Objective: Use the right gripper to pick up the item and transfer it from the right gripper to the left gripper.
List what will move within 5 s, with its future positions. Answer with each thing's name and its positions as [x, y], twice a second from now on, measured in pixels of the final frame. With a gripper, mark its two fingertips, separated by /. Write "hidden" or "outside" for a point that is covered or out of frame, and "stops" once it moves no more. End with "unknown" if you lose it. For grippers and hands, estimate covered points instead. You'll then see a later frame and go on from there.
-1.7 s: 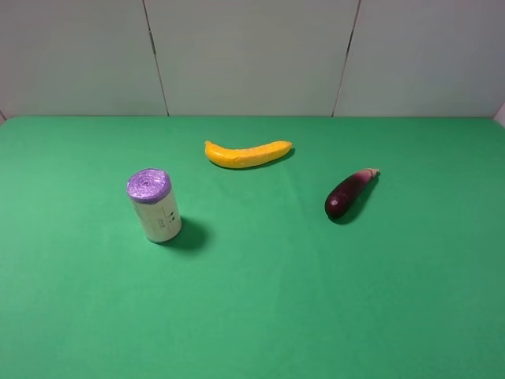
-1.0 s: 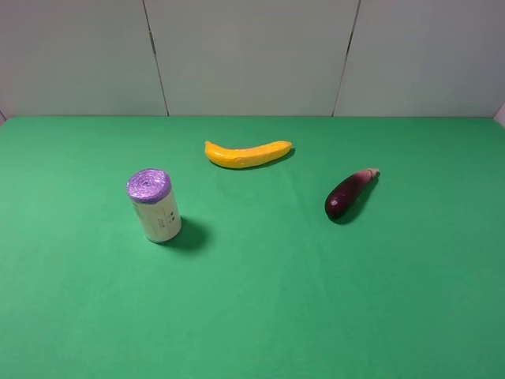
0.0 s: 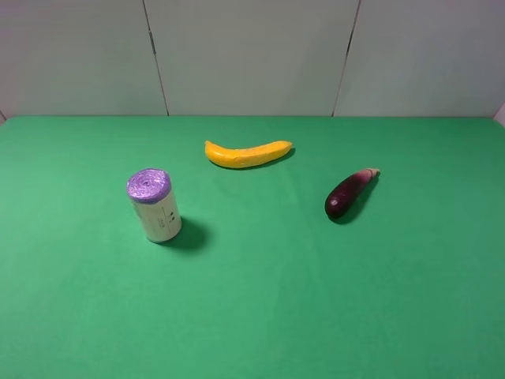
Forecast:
purple eggplant: [350, 192] [350, 192] [350, 192] [350, 192] [350, 192] [351, 189] [359, 177] [366, 165] [373, 150] [373, 122] [343, 126]
right gripper: outside outside [327, 189]/[391, 189] [323, 196]/[383, 197] [316, 206]/[374, 207] [313, 212]/[367, 212] [325, 202]/[370, 201] [337, 192]/[374, 189] [349, 179]/[379, 175] [363, 159]/[393, 151] [350, 171]/[374, 153]

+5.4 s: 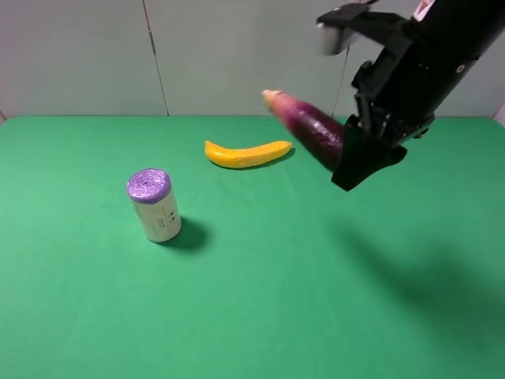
purple eggplant: [317, 134] [258, 174] [243, 183] [238, 185] [232, 188] [222, 189] [214, 178] [208, 164] [207, 162] [207, 163] [212, 164]
left gripper: outside outside outside outside [110, 203]/[111, 121] [127, 202]/[136, 123] [132, 206]/[145, 128] [133, 203]/[144, 126] [137, 198]/[149, 124] [142, 194]/[161, 127] [150, 179]/[155, 132]
right gripper: [340, 186]/[359, 158] [316, 219]/[314, 181] [308, 228]/[300, 185] [304, 230]/[293, 184] [299, 235]/[287, 184] [290, 239]/[279, 185] [283, 234]/[273, 175] [278, 227]/[270, 164] stops

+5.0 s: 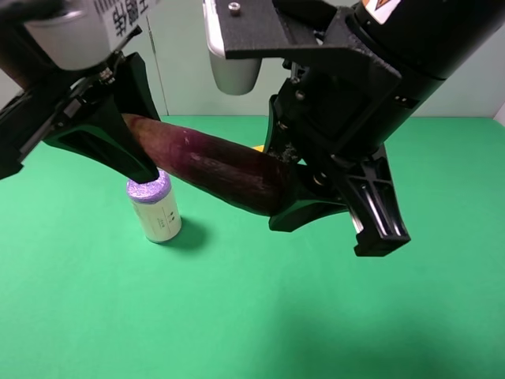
purple eggplant: [211, 164] [216, 161] [219, 160] [220, 160] [221, 160] [222, 160] [222, 160] [222, 160] [222, 160] [222, 158] [223, 155]
left gripper: [150, 179]/[155, 133] [156, 178]/[160, 130] [159, 178]/[163, 128] [160, 178]/[163, 128] stops
right gripper: [279, 229]/[271, 164] [275, 236]/[265, 153] [274, 238]/[266, 141] [290, 239]/[285, 133] [363, 248]/[359, 135] [450, 280]/[466, 170] outside outside [503, 340]/[503, 229] outside outside

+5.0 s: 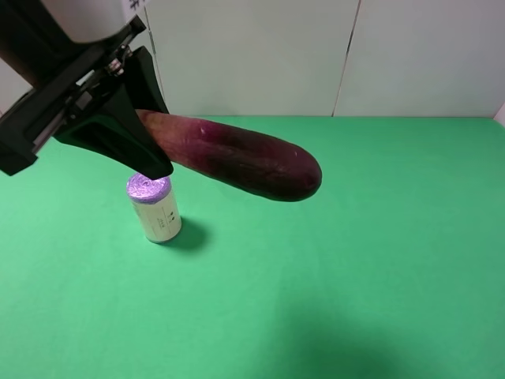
purple eggplant: [223, 155] [198, 117] [114, 62] [113, 91] [112, 119] [116, 133] [111, 141] [104, 149] [105, 148] [115, 170] [118, 173]
left gripper: [163, 175]/[164, 126] [157, 146]/[148, 108] [101, 97]/[88, 82] [105, 120]/[90, 111] [108, 144]/[91, 139] [115, 158]/[98, 156] [110, 167]/[96, 164] [104, 175]/[88, 172] [106, 173]/[88, 171] [114, 177]/[40, 174] [115, 180]/[32, 177]

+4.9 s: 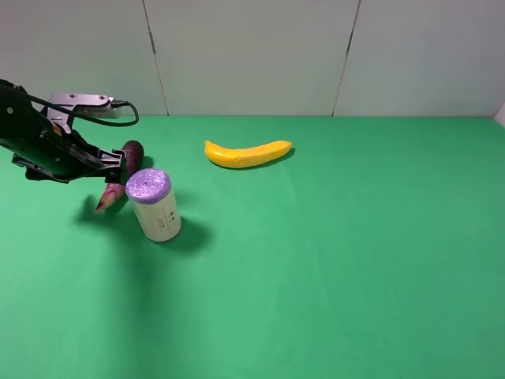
purple eggplant: [122, 173] [95, 176] stops
left gripper: [117, 182]/[35, 179] [106, 167]/[18, 164] [75, 150]/[10, 148] [28, 141]/[0, 138] outside outside outside outside outside outside outside

